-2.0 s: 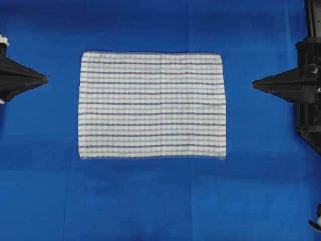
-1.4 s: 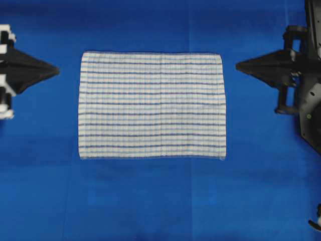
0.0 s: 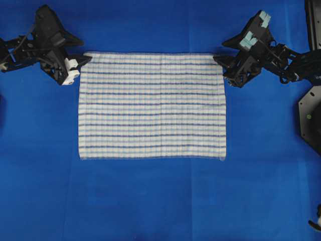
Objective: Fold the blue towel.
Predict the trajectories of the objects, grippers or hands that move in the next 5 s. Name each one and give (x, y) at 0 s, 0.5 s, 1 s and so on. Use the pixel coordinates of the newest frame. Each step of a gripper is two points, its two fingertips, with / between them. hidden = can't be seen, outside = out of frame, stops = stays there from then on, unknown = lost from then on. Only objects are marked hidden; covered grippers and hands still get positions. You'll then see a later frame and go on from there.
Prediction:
blue and white striped towel: (152, 105) (152, 105) (152, 105) (152, 105) (152, 109) (152, 120) (151, 129) stops
robot's left gripper: (83, 43)/(92, 59) (87, 54)/(88, 57) (88, 54)/(89, 57) (88, 53)/(90, 56) (88, 68)/(89, 72) (81, 100)/(81, 104) (77, 126)/(76, 130) (78, 134)/(78, 138) (81, 127)/(78, 151) (84, 102)/(84, 128) (94, 89)/(96, 114)
robot's right gripper: (213, 58)/(226, 43) (214, 60)/(216, 57) (214, 58)/(216, 56) (214, 56)/(216, 53) (217, 68)/(218, 65) (219, 99)/(220, 97) (220, 119)/(221, 116) (222, 131)/(222, 128) (221, 147)/(224, 123) (216, 130)/(222, 104) (210, 116)/(219, 92)

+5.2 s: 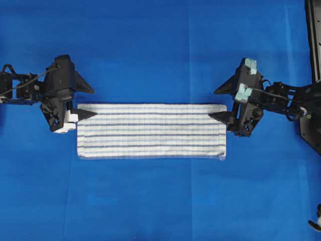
blue and white striped towel: (151, 131) (152, 131) (152, 131) (153, 121) (161, 109) (173, 94) (195, 84) (198, 82) (196, 83) (181, 92) (168, 91)
robot's left gripper: (93, 91)/(96, 115) (93, 105)/(93, 107) (93, 105)/(94, 107) (92, 100)/(93, 103) (106, 112)/(106, 115) (151, 131)/(152, 134) (197, 142)/(197, 145) (210, 149)/(210, 151) (200, 147)/(200, 150) (185, 146)/(185, 148) (173, 142)/(175, 154)
robot's right gripper: (209, 115)/(218, 91) (214, 109)/(214, 107) (214, 110)/(214, 108) (219, 106)/(219, 104) (209, 89)/(210, 87) (204, 55)/(205, 53) (211, 26)/(212, 24) (211, 16)/(213, 14) (198, 16)/(199, 14) (171, 18)/(172, 17) (159, 18)/(160, 17)

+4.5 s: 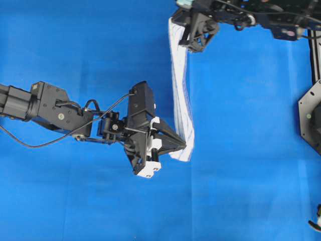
blue and white striped towel: (182, 92) (168, 91) (160, 90) (160, 87) (160, 85) (160, 85) (160, 85) (160, 85) (159, 84) (159, 84) (159, 89)
robot's left gripper: (185, 146)/(185, 148) (173, 143)/(175, 154) (167, 137)/(169, 153) (141, 92)/(144, 108) (123, 48)/(127, 65) (122, 40)/(127, 56) (133, 5)/(141, 19) (140, 10)/(148, 23) (142, 11)/(149, 21) (147, 18)/(149, 20) (145, 16)/(147, 20)
robot's right gripper: (171, 18)/(172, 17) (159, 18)/(160, 17) (147, 34)/(158, 7) (159, 26)/outside (190, 36)/(204, 9) (195, 34)/(210, 8) (185, 19)/outside (177, 25)/(195, 8) (179, 26)/(192, 14) (182, 25)/(185, 23) (185, 20)/(188, 17)

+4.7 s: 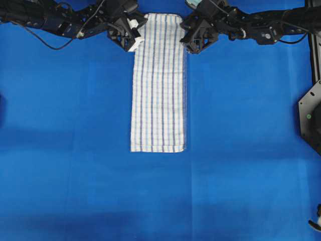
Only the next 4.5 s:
blue and white striped towel: (159, 84) (159, 93) (159, 103) (159, 113) (159, 117) (158, 118) stops
robot's left gripper: (146, 18)/(148, 21) (144, 20)/(146, 24) (143, 62)/(144, 66) (141, 112)/(141, 116) (140, 131)/(140, 135) (139, 134)/(139, 138) (135, 124)/(135, 151) (125, 120)/(122, 155) (95, 98)/(89, 136) (59, 84)/(54, 122)
robot's right gripper: (182, 25)/(185, 22) (186, 27)/(188, 24) (186, 67)/(188, 64) (182, 104)/(184, 100) (180, 120)/(182, 116) (181, 128)/(182, 124) (178, 141)/(185, 113) (192, 137)/(196, 107) (233, 123)/(230, 87) (256, 116)/(255, 81)

